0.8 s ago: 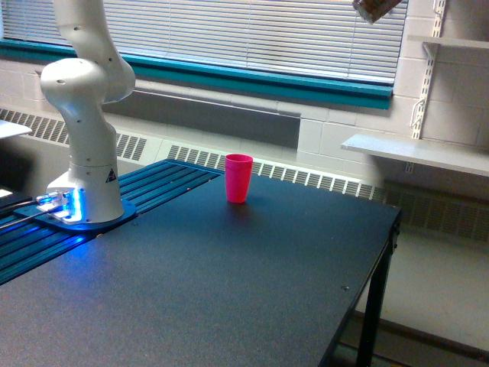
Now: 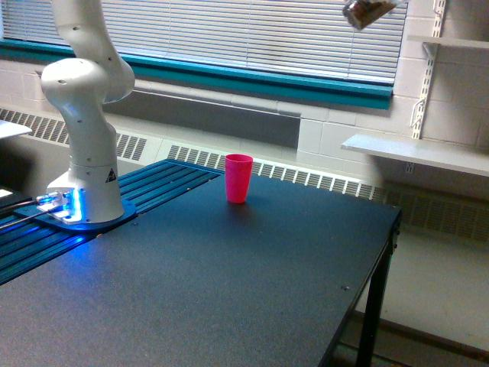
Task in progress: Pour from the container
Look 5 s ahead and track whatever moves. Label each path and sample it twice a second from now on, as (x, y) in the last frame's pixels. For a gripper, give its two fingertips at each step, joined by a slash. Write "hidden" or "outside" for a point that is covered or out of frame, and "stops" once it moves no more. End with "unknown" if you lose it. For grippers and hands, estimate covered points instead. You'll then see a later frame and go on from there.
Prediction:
clear plastic cup: (374, 7) (343, 13) (313, 20) (283, 26) (264, 41) (249, 56) (238, 69) (228, 82) (222, 95) (219, 105) (220, 112)
gripper: (376, 1)/(375, 2) (342, 2)/(341, 3) (310, 14)/(309, 15) (283, 30)/(282, 31) (263, 47)/(263, 48) (248, 61)/(248, 62) (237, 73)/(237, 73) (227, 88)/(227, 88) (221, 99)/(221, 99) (218, 109)/(218, 108) (218, 117)/(218, 116)

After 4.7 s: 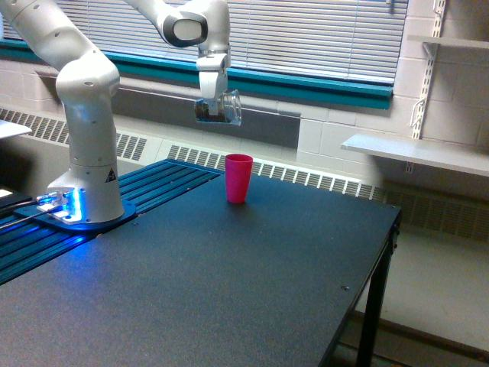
clear plastic cup: (219, 109) (221, 114) (223, 119) (223, 122) (220, 123) stops
gripper: (217, 112)/(218, 111) (219, 120)/(219, 119) (222, 125)/(223, 124) (222, 126)/(222, 125) (219, 126)/(219, 126) (216, 127)/(216, 126) (214, 127)/(214, 126) (213, 128)/(214, 127) (215, 128)/(215, 127) stops

